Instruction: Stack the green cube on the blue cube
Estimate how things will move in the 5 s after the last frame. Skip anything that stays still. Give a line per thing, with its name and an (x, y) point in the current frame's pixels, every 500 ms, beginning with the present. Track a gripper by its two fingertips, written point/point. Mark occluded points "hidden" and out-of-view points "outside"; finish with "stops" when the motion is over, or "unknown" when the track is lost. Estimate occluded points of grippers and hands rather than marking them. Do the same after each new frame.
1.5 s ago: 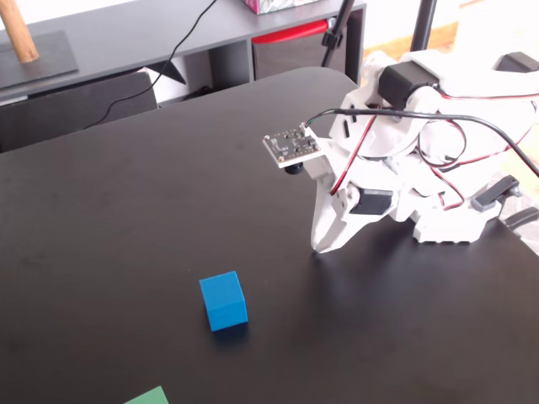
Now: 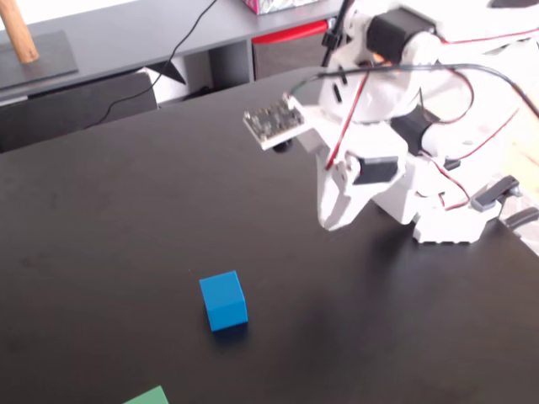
green cube: (150, 402) (150, 402) (150, 402) (150, 402) (149, 402) (147, 402) (145, 402) (139, 401) (150, 378) (165, 276) (187, 248)
gripper: (320, 227)/(320, 227) (286, 231)/(286, 231) (230, 278)/(230, 278) (184, 338)/(185, 339) (143, 337)/outside (148, 384)/outside outside outside (160, 402)/outside (159, 286)/(166, 307) (177, 248)/(181, 266)

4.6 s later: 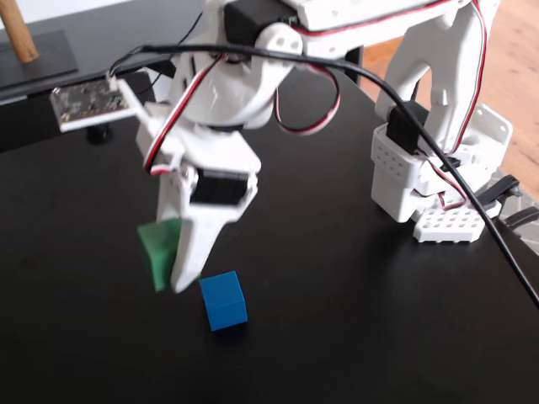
green cube: (168, 252) (192, 247) (202, 258) (212, 269) (215, 272) stops
gripper: (161, 266)/(167, 285) (183, 253)/(188, 271) (202, 275)/(207, 293) (206, 279)/(211, 297) (205, 280)/(214, 308) (202, 279)/(216, 324) (182, 233)/(194, 277) (226, 185)/(226, 186) (263, 223)/(263, 223) (277, 249)/(277, 249) (309, 249)/(309, 249)

